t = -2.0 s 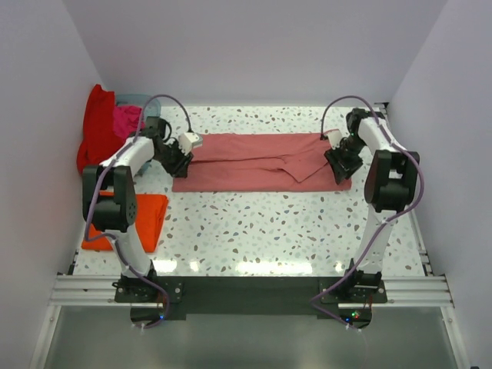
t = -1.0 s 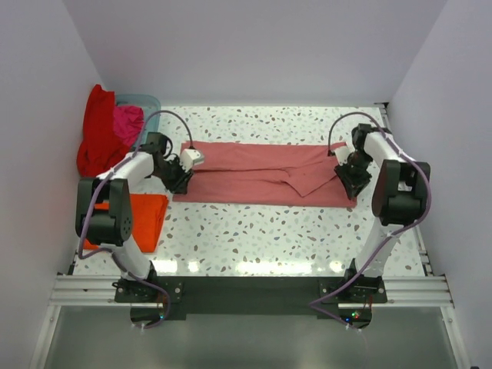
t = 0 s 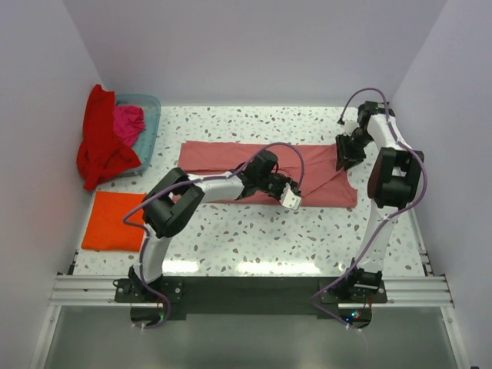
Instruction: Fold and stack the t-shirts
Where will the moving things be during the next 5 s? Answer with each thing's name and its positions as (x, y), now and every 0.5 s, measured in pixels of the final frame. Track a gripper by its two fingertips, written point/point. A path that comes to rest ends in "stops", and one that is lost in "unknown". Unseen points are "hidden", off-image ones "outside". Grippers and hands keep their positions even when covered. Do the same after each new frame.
robot's left gripper: (298, 187)/(296, 194) (303, 190)/(300, 195) (304, 194)/(304, 194) (298, 179)/(298, 179) (284, 154)/(284, 155) (260, 141)/(263, 146) (254, 155)/(256, 157) (291, 164)/(292, 166) (288, 166)/(290, 167) (289, 164)/(291, 166) (290, 161)/(291, 163)
robot's right gripper: (337, 169)/(343, 170) (337, 170)/(343, 171) (338, 177)/(342, 178) (341, 198)/(342, 198) (345, 198)/(346, 198) (344, 181)/(345, 181) (320, 163)/(322, 163) (327, 164)/(328, 164) (327, 170)/(333, 170) (324, 175)/(329, 175) (322, 175)/(322, 175)

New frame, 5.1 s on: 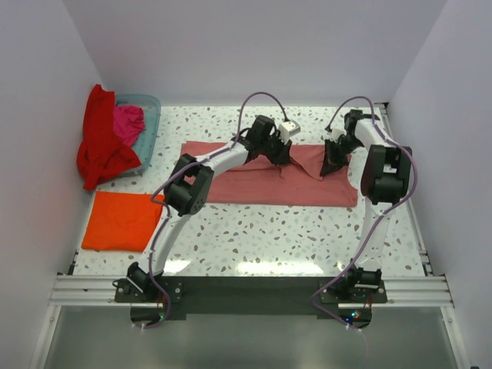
salmon pink t-shirt: (265, 174) (265, 174) (265, 174) (265, 174) (265, 174) (265, 174) (265, 164) (267, 162) (275, 172) (282, 195) (279, 196)
robot's left gripper: (289, 159)/(291, 160) (281, 148)/(283, 149) (272, 147)/(274, 148) (278, 145)/(279, 146) (307, 156)/(308, 157) (300, 153)/(302, 154) (241, 120)/(245, 123) (222, 174)/(223, 177) (237, 209)/(237, 210) (287, 205)/(287, 207) (264, 153)/(265, 155)
robot's right gripper: (321, 175)/(321, 175) (310, 176)/(310, 176) (301, 170)/(303, 171) (309, 175)/(311, 176) (315, 169)/(317, 169) (325, 174)/(327, 174) (322, 145)/(326, 144) (316, 131)/(332, 126) (334, 144)/(353, 141) (343, 160)/(347, 160) (317, 160)/(317, 160)

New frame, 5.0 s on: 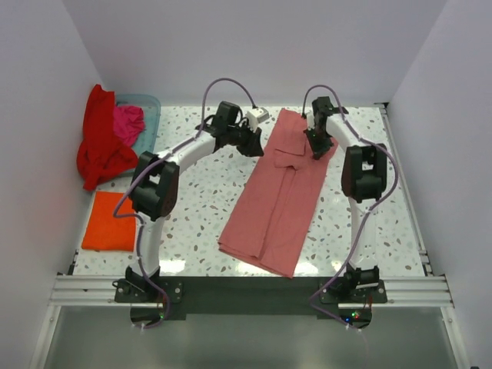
salmon pink t-shirt: (279, 196) (269, 185) (265, 186) (263, 181) (261, 175) (261, 175) (261, 175) (261, 175) (260, 177) (260, 178) (258, 169)
robot's left gripper: (262, 152)/(263, 153) (234, 149)/(236, 149) (237, 151)/(238, 151) (238, 142)/(240, 143) (232, 126)/(243, 135) (226, 148)/(231, 177) (233, 243)/(229, 259) (231, 237)/(229, 251) (236, 239)/(236, 241) (236, 248)/(236, 248) (235, 203)/(235, 203)
robot's right gripper: (316, 158)/(316, 158) (276, 139)/(277, 138) (283, 139)/(290, 135) (290, 166)/(297, 162) (285, 153)/(297, 142) (288, 175)/(295, 148) (293, 255)/(289, 237) (293, 250)/(289, 237) (287, 238)/(287, 238) (288, 249)/(288, 249) (285, 202)/(285, 202)

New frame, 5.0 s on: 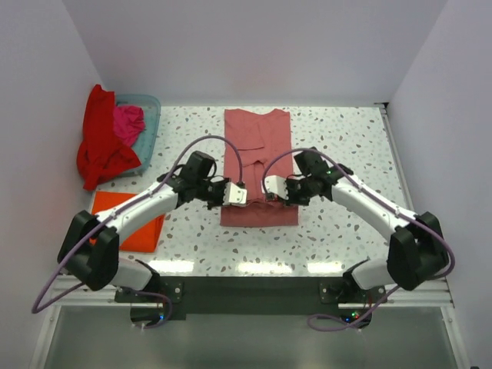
salmon pink t-shirt: (258, 169) (258, 162) (258, 158) (258, 158) (258, 158) (258, 157) (258, 154) (258, 151) (259, 197) (258, 198) (256, 204)
robot's left gripper: (235, 203)/(235, 203) (238, 165)/(238, 165) (236, 160)/(236, 160) (217, 141)/(221, 153) (230, 192)/(230, 205) (230, 196)/(229, 206) (228, 189)/(228, 189) (224, 180)/(224, 180) (221, 211)/(221, 211) (227, 169)/(227, 169) (227, 178)/(227, 178)
robot's right gripper: (285, 202)/(285, 202) (282, 169)/(282, 169) (281, 161)/(281, 160) (290, 160)/(291, 150) (288, 206)/(287, 200) (287, 205)/(287, 199) (287, 193)/(287, 193) (290, 183)/(290, 183) (298, 211)/(298, 211) (288, 173)/(288, 173) (284, 180)/(284, 180)

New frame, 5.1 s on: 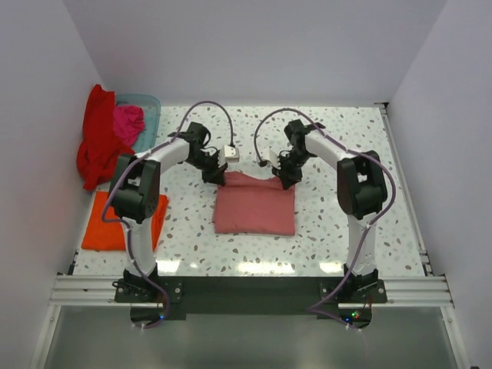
salmon pink t-shirt: (255, 205) (255, 201) (257, 195) (257, 194) (255, 205) (251, 223) (248, 234) stops
robot's left gripper: (225, 184)/(225, 184) (229, 166)/(230, 171) (210, 144)/(217, 152) (251, 158)/(254, 171) (256, 175)/(256, 184) (248, 205)/(246, 217) (252, 205)/(251, 214) (251, 213)/(251, 214) (249, 220)/(249, 220) (252, 209)/(252, 210) (253, 200)/(253, 201)
robot's right gripper: (284, 187)/(284, 187) (288, 179)/(288, 177) (291, 154)/(297, 146) (278, 156)/(282, 152) (273, 168)/(277, 165) (273, 201)/(275, 198) (268, 194)/(269, 192) (262, 194)/(263, 194) (253, 206)/(253, 206) (255, 215)/(255, 215) (255, 216)/(256, 216)

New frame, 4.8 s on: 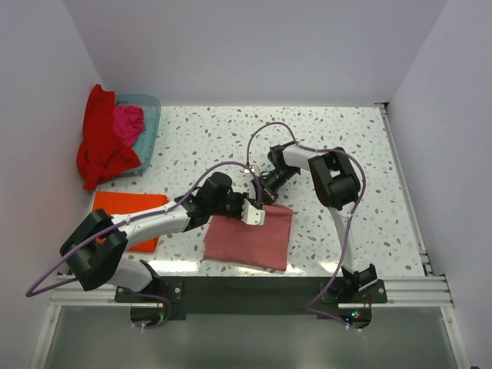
salmon pink t-shirt: (248, 234) (249, 234) (250, 234) (250, 233) (250, 233) (250, 233) (252, 221) (256, 200) (257, 198) (257, 199) (266, 203)
robot's left gripper: (253, 203)/(253, 204) (254, 196)/(253, 201) (243, 183)/(244, 199) (224, 179)/(226, 194) (222, 192)/(224, 204) (223, 199)/(223, 200) (220, 191)/(220, 191) (221, 173)/(223, 176) (234, 189)/(238, 195) (232, 226)/(235, 225) (221, 218)/(224, 219)
robot's right gripper: (255, 216)/(256, 216) (256, 215)/(257, 215) (263, 194)/(265, 191) (289, 198)/(293, 192) (288, 212)/(292, 206) (289, 212)/(289, 212) (297, 203)/(297, 203) (292, 178)/(294, 175) (277, 196)/(280, 193) (279, 225)/(282, 226) (299, 222)/(302, 222)

